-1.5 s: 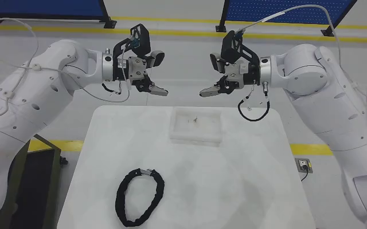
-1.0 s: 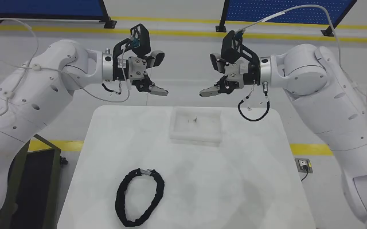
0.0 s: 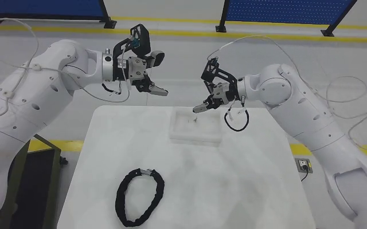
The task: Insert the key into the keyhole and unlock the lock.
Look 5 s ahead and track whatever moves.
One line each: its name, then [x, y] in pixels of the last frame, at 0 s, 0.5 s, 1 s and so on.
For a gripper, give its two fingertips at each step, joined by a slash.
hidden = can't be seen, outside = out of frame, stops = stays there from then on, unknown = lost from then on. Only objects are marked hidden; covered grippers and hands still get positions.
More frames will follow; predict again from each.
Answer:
robot's right gripper: [194, 113]/[203, 87] [182, 119]/[197, 101] [180, 122]/[201, 114] [182, 113]/[204, 119] [182, 113]/[204, 119] [180, 113]/[205, 117] [178, 118]/[204, 122] [185, 119]/[199, 120] [188, 120]/[196, 121] [193, 120]/[193, 120] [195, 117]/[195, 117]

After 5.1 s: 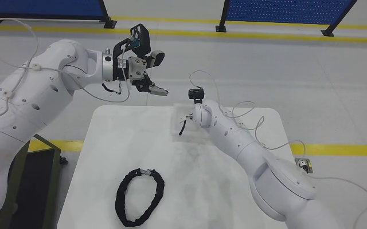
small metal key: hidden hidden hidden hidden [202, 125] [207, 122] [212, 119] stops
robot's left gripper: [162, 56]/[168, 94] [162, 56]/[168, 94] [162, 56]/[168, 94] [162, 56]/[168, 94] [162, 56]/[168, 94] [162, 56]/[168, 94] [162, 56]/[168, 94] [161, 58]/[168, 95] [146, 92]/[152, 124] [145, 120]/[146, 153] [143, 126]/[143, 159]
robot's right gripper: [196, 117]/[196, 117] [193, 116]/[193, 116] [190, 114]/[191, 114] [187, 114]/[188, 114] [199, 125]/[199, 125] [208, 120]/[208, 120] [212, 119]/[213, 119] stops

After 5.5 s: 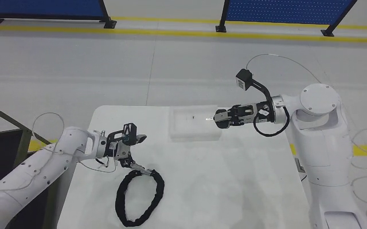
small metal key: [212, 119] [212, 119] [212, 119] [212, 119] [212, 118] [213, 117] [201, 121] [196, 132] [192, 136] [188, 145] [186, 154]
black chain lock: [140, 197] [140, 197] [140, 197] [140, 197] [141, 195] [143, 194] [155, 170] [163, 161] [165, 164] [172, 159] [180, 157]
robot's left gripper: [145, 136]/[145, 170] [140, 154]/[136, 189] [146, 155]/[141, 188] [148, 163]/[145, 181] [149, 168]/[149, 170] [153, 164]/[153, 165] [157, 151]/[157, 152] [165, 142]/[165, 143] [165, 142]/[165, 143] [176, 141]/[176, 142] [182, 143]/[182, 144]
robot's right gripper: [212, 119]/[213, 119] [212, 119]/[213, 119] [212, 119]/[213, 119] [212, 119]/[213, 119] [212, 119]/[213, 119] [212, 119]/[213, 119] [200, 123]/[200, 123] [196, 135]/[197, 135] [196, 135]/[197, 135] [184, 147]/[184, 147] [188, 156]/[188, 156]

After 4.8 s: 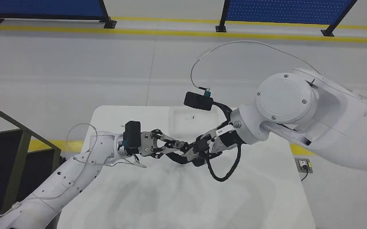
small metal key: [186, 155] [188, 153] [186, 156] [185, 159] [186, 160] [186, 160] [186, 161] [185, 164] [185, 165] [185, 165] [188, 166]
black chain lock: [180, 153] [179, 162] [181, 164] [183, 165] [183, 167] [182, 170] [182, 170] [182, 170] [182, 171] [183, 172] [183, 174]
robot's left gripper: [179, 140]/[180, 140] [182, 139]/[182, 140] [188, 148]/[188, 148] [190, 152]/[190, 152] [189, 153]/[189, 154] [187, 154]/[187, 155] [187, 155]/[187, 155] [186, 156]/[186, 156] [189, 158]/[189, 159] [191, 159]/[191, 160] [187, 161]/[187, 161]
robot's right gripper: [186, 158]/[187, 158] [188, 156]/[188, 156] [186, 162]/[187, 162] [185, 164]/[186, 164] [186, 162]/[187, 162] [186, 163]/[186, 163] [186, 162]/[187, 162] [183, 173]/[184, 173] [183, 173]/[184, 173] [183, 173]/[183, 173] [188, 171]/[188, 171]

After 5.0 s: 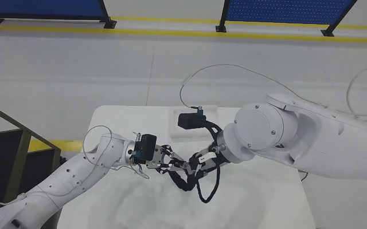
small metal key: [188, 166] [190, 166] [192, 167] [190, 167] [189, 166] [189, 166] [189, 166] [189, 165] [198, 159] [194, 164] [189, 160]
black chain lock: [183, 174] [183, 175] [182, 176] [182, 176] [182, 176] [182, 176] [182, 176] [177, 169] [178, 167] [179, 165] [181, 168]
robot's left gripper: [187, 161]/[187, 161] [185, 161]/[185, 161] [187, 163]/[186, 163] [187, 162]/[187, 163] [187, 162]/[187, 162] [187, 161]/[187, 162] [187, 161]/[187, 162] [186, 156]/[186, 156] [187, 157]/[187, 157] [189, 153]/[188, 154] [189, 155]/[189, 155]
robot's right gripper: [188, 171]/[188, 171] [193, 173]/[194, 173] [191, 171]/[192, 170] [191, 171]/[191, 171] [190, 171]/[191, 171] [190, 173]/[191, 172] [190, 173]/[191, 172] [190, 173]/[191, 172] [199, 163]/[199, 163] [195, 171]/[195, 170] [192, 167]/[192, 167]

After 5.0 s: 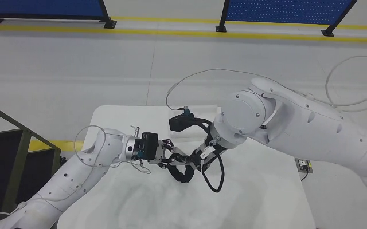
small metal key: [189, 160] [189, 161] [187, 157] [188, 154] stops
robot's left gripper: [189, 155]/[189, 155] [191, 157]/[191, 158] [189, 150]/[189, 151] [187, 147]/[187, 148] [190, 148]/[190, 149] stops
robot's right gripper: [192, 167]/[192, 167] [189, 166]/[190, 166] [187, 161]/[187, 161] [192, 152]/[193, 151] [191, 152]/[191, 152] [188, 151]/[189, 151] stops

